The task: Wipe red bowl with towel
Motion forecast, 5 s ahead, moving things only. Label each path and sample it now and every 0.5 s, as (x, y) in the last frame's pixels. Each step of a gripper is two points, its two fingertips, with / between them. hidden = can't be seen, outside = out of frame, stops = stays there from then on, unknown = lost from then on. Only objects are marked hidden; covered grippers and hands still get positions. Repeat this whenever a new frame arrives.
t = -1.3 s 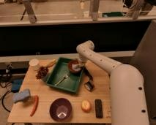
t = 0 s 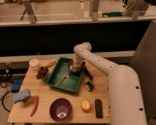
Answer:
small grey towel: (74, 69) (75, 68) (75, 68) (74, 67) (73, 67) (74, 68) (75, 68) (76, 67) (74, 67) (73, 68) (73, 70)
robot's right gripper: (74, 67)/(74, 66) (78, 68)/(78, 67) (79, 66)/(79, 65) (77, 65)/(77, 64) (74, 65)/(74, 64) (73, 68)/(73, 67) (79, 67)/(79, 67) (80, 64)/(80, 63) (73, 65)/(73, 64) (71, 68)/(71, 67) (73, 71)/(73, 70)

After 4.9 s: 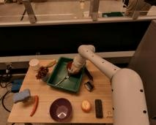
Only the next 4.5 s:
small grey towel: (72, 70) (75, 71) (74, 70) (72, 69) (73, 71) (75, 70) (76, 70) (75, 69) (74, 69) (73, 70)
robot's right gripper: (72, 71)/(72, 70) (77, 69)/(76, 68) (77, 67)/(76, 66) (74, 66)/(73, 65) (73, 68)/(72, 68) (76, 69)/(76, 68) (79, 67)/(79, 66) (79, 66)/(79, 65) (76, 66)/(76, 66) (76, 69)/(76, 68)

